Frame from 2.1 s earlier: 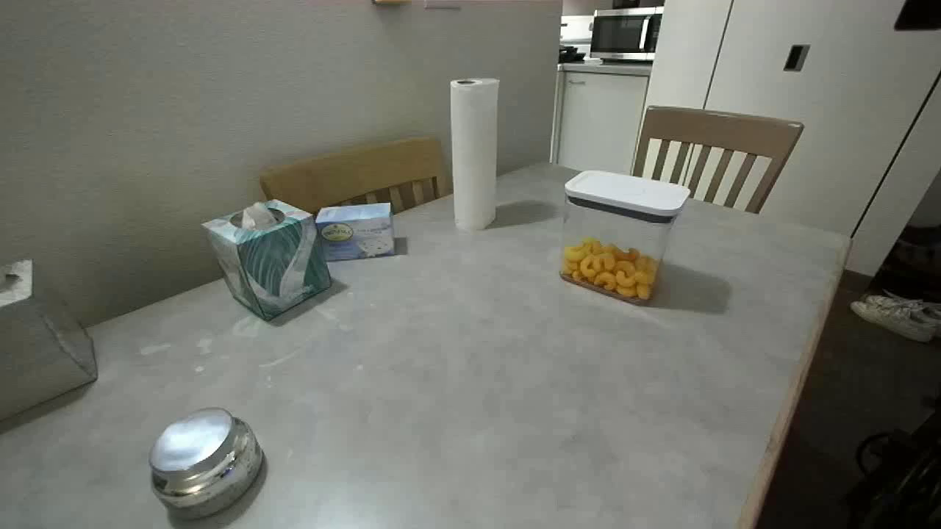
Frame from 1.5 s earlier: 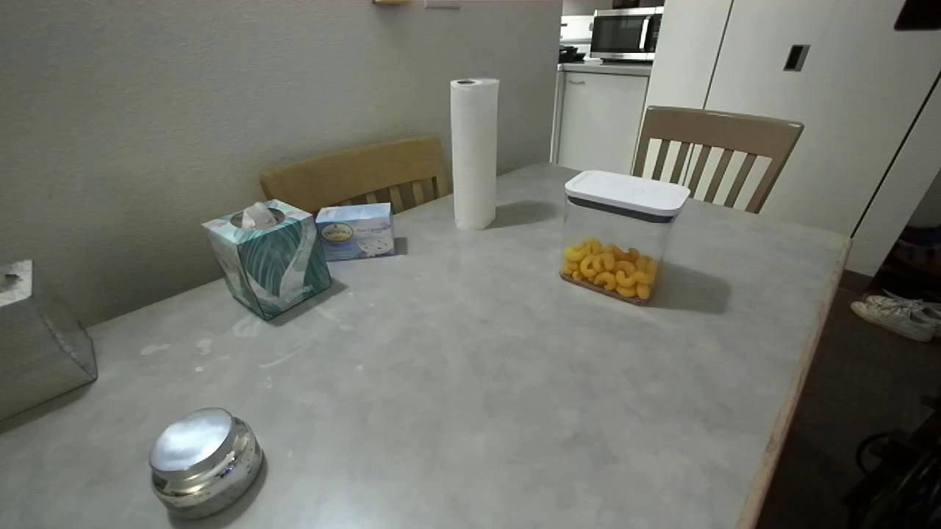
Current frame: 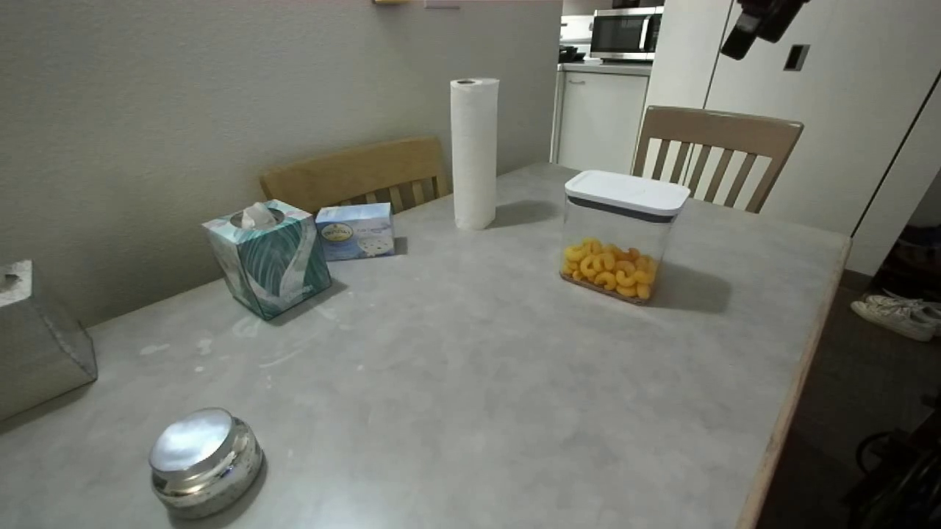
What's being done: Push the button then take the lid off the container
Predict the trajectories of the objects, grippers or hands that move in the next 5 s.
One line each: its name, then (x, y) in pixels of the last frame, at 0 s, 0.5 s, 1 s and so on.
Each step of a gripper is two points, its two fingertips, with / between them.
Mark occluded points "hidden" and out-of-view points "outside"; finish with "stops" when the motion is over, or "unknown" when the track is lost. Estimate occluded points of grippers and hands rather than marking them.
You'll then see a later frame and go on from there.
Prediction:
gripper: (764, 36)/(732, 53) (751, 54)/(727, 64) (724, 85)/(708, 82) (721, 88)/(704, 89) (699, 113)/(679, 124) (626, 132)/(616, 136) (607, 142)/(606, 142) (620, 147)/(619, 147) (621, 183)/(621, 183) (622, 191)/(622, 191) (622, 193)/(622, 193)

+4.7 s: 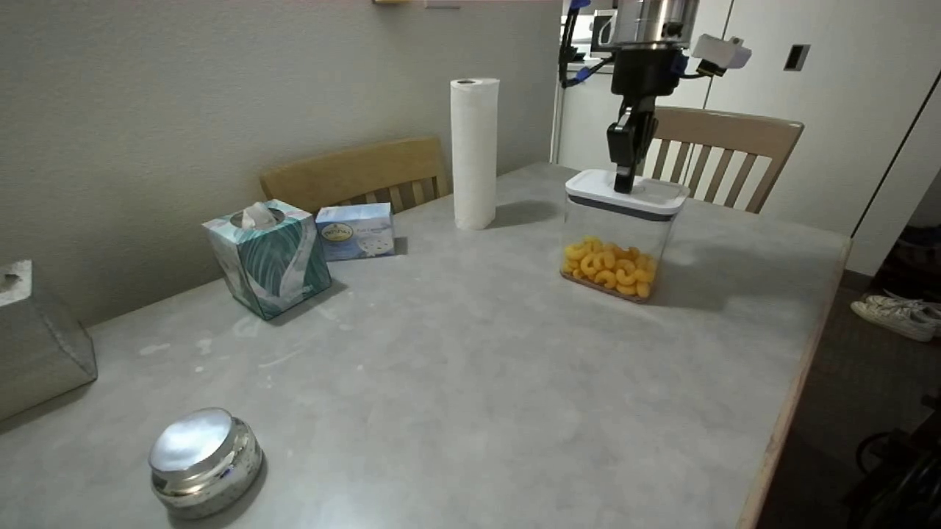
gripper: (623, 190)/(622, 190) (623, 193)/(623, 193) (614, 159)/(614, 159) (608, 138)/(600, 141) (626, 152)/(614, 162) (634, 173)/(624, 183) (636, 177)/(625, 188) (637, 177)/(626, 188) (632, 176)/(621, 187) stops

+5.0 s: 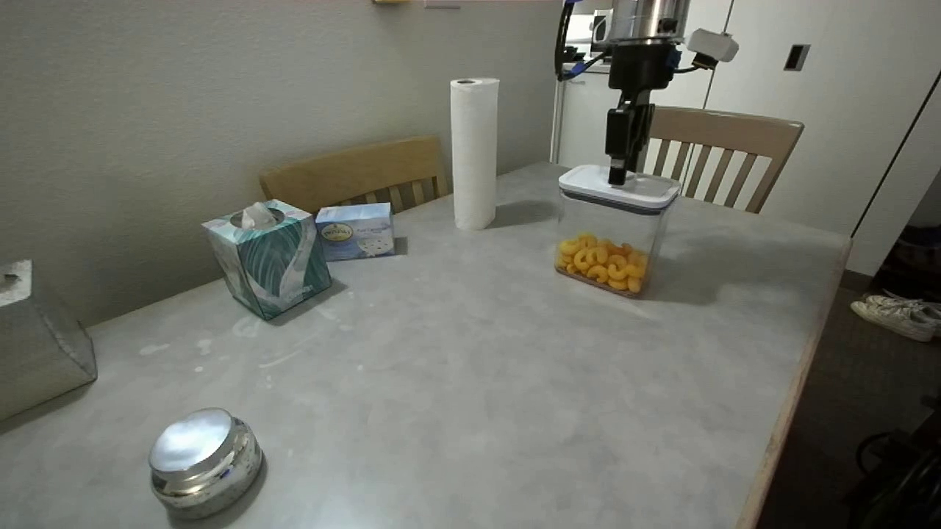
white container lid: (617, 188) (605, 148) (588, 133) (564, 149) (539, 198) (533, 265) (507, 297) (506, 313) (507, 319) (509, 324) (510, 328)
gripper: (626, 177)/(617, 184) (615, 135)/(605, 141) (598, 117)/(586, 122) (576, 131)/(561, 136) (549, 180)/(526, 190) (544, 242)/(519, 256) (518, 277)/(494, 290) (516, 293)/(495, 307) (518, 306)/(497, 321) (519, 304)/(495, 321) (518, 282)/(481, 307)

